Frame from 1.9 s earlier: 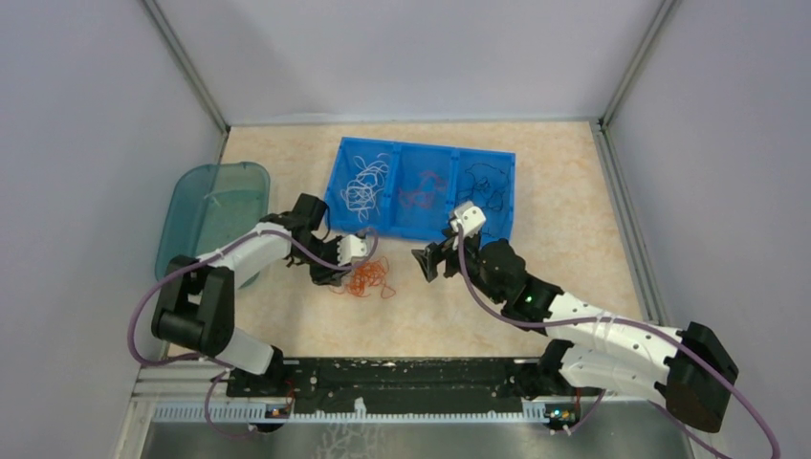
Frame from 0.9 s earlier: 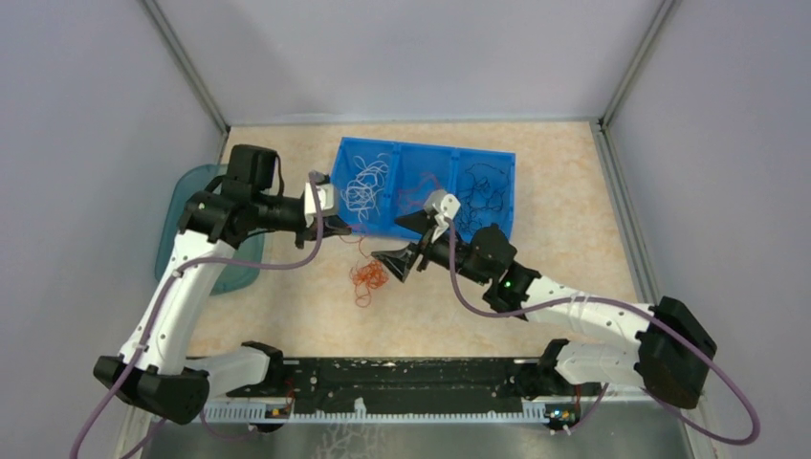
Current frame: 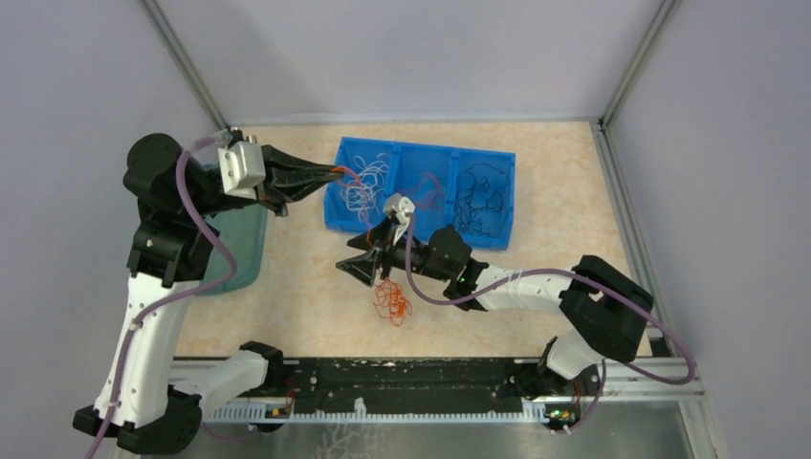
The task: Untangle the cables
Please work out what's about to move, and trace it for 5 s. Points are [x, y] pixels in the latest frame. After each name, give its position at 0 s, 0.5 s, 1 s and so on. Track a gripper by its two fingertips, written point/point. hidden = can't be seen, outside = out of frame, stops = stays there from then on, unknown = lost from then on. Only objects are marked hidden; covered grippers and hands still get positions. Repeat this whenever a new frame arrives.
orange cable: [375, 251] [346, 218] [315, 191] [280, 198] [279, 210] [330, 186] [315, 214] [313, 189] [310, 180] [297, 169] [267, 155]
orange cable: [392, 303] [376, 290] [356, 283] [316, 303] [310, 317] [368, 260] [330, 320] [345, 284] [345, 295] [353, 303] [368, 304]
robot's left gripper: [344, 172]/[344, 172] [317, 123]/[317, 123] [246, 49]/[246, 49] outside [262, 79]/[262, 79] [293, 100]/[293, 100] [288, 82]/[288, 82] [268, 71]/[268, 71] [269, 63]/[269, 63] [240, 33]/[240, 33] outside
robot's right gripper: [336, 263]/[346, 243] [354, 290]/[363, 277] [356, 292]/[366, 280] [363, 296]/[372, 286] [341, 259]/[355, 227] [338, 261]/[344, 243] [331, 267]/[335, 259] [325, 280]/[330, 268] [325, 275]/[329, 265] [329, 281]/[333, 273] [348, 294]/[352, 288]

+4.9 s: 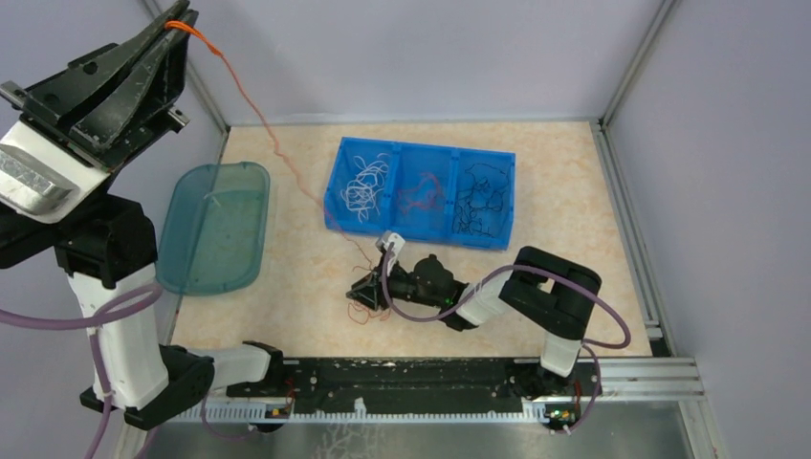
orange cable: [276, 157] [199, 142] [198, 189] [290, 215] [312, 222] [328, 230] [353, 265] [363, 292] [364, 293] [367, 292] [372, 290]
orange cable: [367, 304] [373, 305] [376, 302] [353, 331] [353, 332] [356, 330] [362, 323] [366, 318] [365, 318] [368, 318] [373, 316]
robot's left gripper: [189, 2]/[189, 2] outside outside [240, 48]/[240, 48] [267, 69]/[267, 69] [283, 91]/[283, 91] [352, 211]/[353, 214] [361, 249]/[362, 260] [362, 262]/[360, 280] [353, 223]/[355, 270] [357, 256]/[357, 298]
robot's right gripper: [346, 293]/[350, 287] [356, 299]/[361, 292] [364, 308]/[375, 295] [357, 302]/[369, 272] [344, 285]/[353, 256] [339, 271]/[339, 271] [348, 253]/[348, 253] [351, 263]/[351, 263] [352, 282]/[352, 281] [358, 256]/[358, 256] [359, 251]/[359, 251]

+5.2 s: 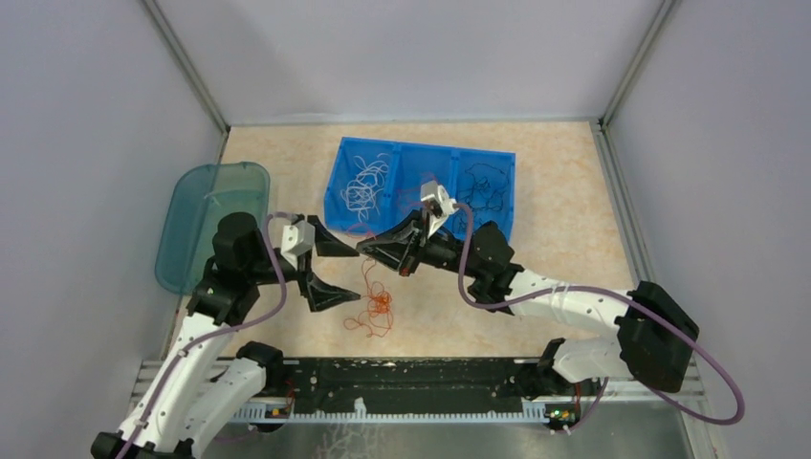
orange cable: [371, 289] [361, 289] [356, 282] [355, 282] [352, 282] [355, 282] [355, 284] [350, 283] stops
orange cable: [373, 314] [365, 311] [361, 297] [360, 298] [356, 301] [361, 300] [361, 302] [355, 301] [352, 290] [360, 296] [355, 298]
robot's left gripper: [360, 256]/[360, 295] [364, 258]/[365, 280] [365, 259]/[365, 259] [364, 252]/[364, 252] stops
robot's right gripper: [356, 245]/[356, 245] [338, 246]/[338, 245] [348, 273]/[350, 243] [362, 279]/[362, 262] [349, 289]/[346, 277] [360, 269]/[358, 260] [359, 284]/[356, 274] [343, 285]/[342, 280] [346, 282]/[345, 276] [364, 272]/[361, 262] [344, 285]/[343, 280]

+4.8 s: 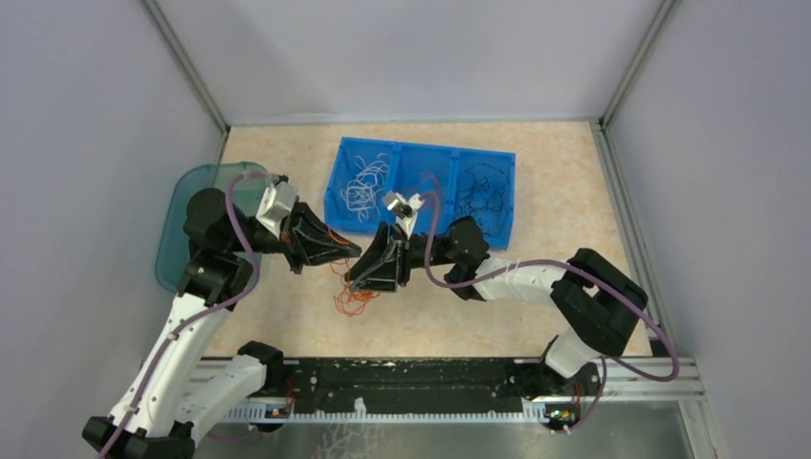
orange cable: [348, 279] [349, 279] [348, 269] [342, 256] [345, 234] [366, 197] [392, 174] [417, 175] [423, 178] [421, 194] [426, 193]
orange cable: [355, 298] [357, 299] [363, 306] [369, 318] stops
robot's left gripper: [360, 251]/[360, 251] [360, 249]/[360, 249] [359, 237]/[359, 237] [352, 206]/[352, 206] [331, 167]/[331, 167] [351, 133]/[351, 133] [415, 116]/[415, 116] [444, 105]/[444, 105] [437, 103]/[437, 103] [439, 137]/[439, 137] [430, 161]/[435, 168]
robot's right gripper: [348, 285]/[345, 277] [336, 283]/[335, 280] [341, 285]/[341, 283] [353, 296]/[353, 294] [363, 309]/[365, 304] [370, 278]/[380, 258] [433, 245]/[455, 235] [467, 235]/[490, 232] stops

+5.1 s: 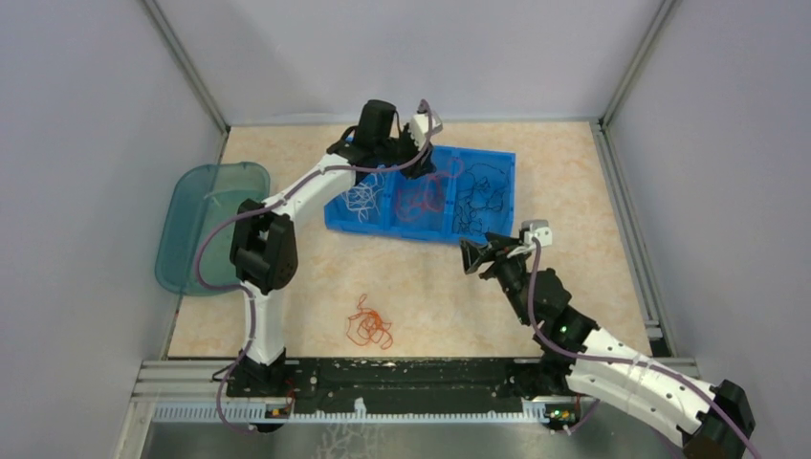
orange cable: [370, 325] [370, 325] [370, 325] [369, 329] [369, 330] [366, 326] [361, 309] [361, 279] [360, 270] [361, 267] [365, 263]
robot's left gripper: [431, 161]/[436, 170] [398, 134]/[415, 158] [329, 159]/[351, 191] [320, 184]/[340, 218] [329, 208]/[342, 246] [328, 201]/[342, 240] [331, 205]/[343, 245] [339, 238]/[342, 281] [342, 239]/[344, 281] [346, 252]/[347, 267] [345, 256]/[345, 256]
robot's right gripper: [461, 236]/[486, 232] [423, 246]/[449, 231] [375, 324]/[387, 299] [370, 316]/[370, 315] [365, 289]/[367, 285] [366, 333]/[372, 319] [359, 303]/[360, 302] [368, 268]/[369, 267] [366, 264]/[366, 263] [366, 261]/[366, 259] [372, 258]/[373, 256]

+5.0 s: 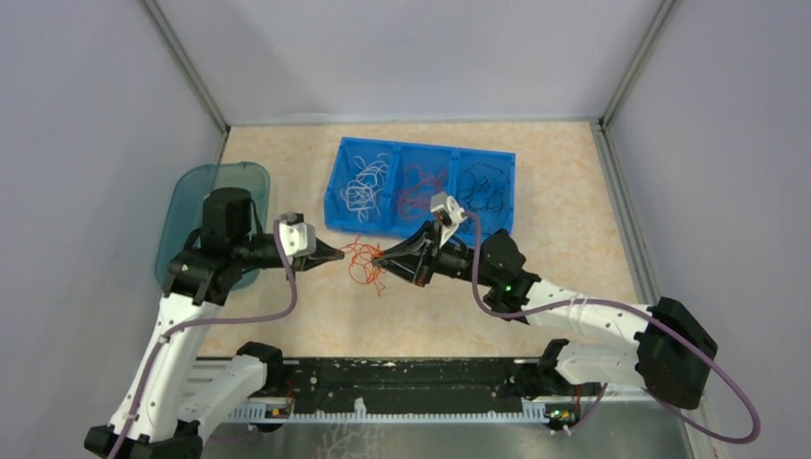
orange cable: [365, 262] [369, 265] [361, 264] [361, 262] [358, 254] [348, 263] [347, 268] [337, 269] [325, 258] [325, 248] [336, 238]
robot's left gripper: [344, 256]/[344, 256] [342, 234]/[346, 274] [353, 247]/[353, 278] [351, 248]/[352, 254] [340, 211]/[340, 211] [341, 216]/[341, 216] [342, 222]/[342, 222] [343, 222]/[343, 222] [340, 196]/[340, 196] [337, 177]/[337, 177] [327, 151]/[327, 151]
robot's right gripper: [373, 258]/[373, 256] [377, 258]/[377, 256] [368, 256]/[368, 254] [368, 255]/[367, 253] [381, 281]/[380, 254] [356, 244]/[360, 215] [339, 246]/[340, 232] [318, 263]/[318, 251] [314, 268]/[315, 258] [321, 278]/[322, 270] [336, 286]/[338, 280]

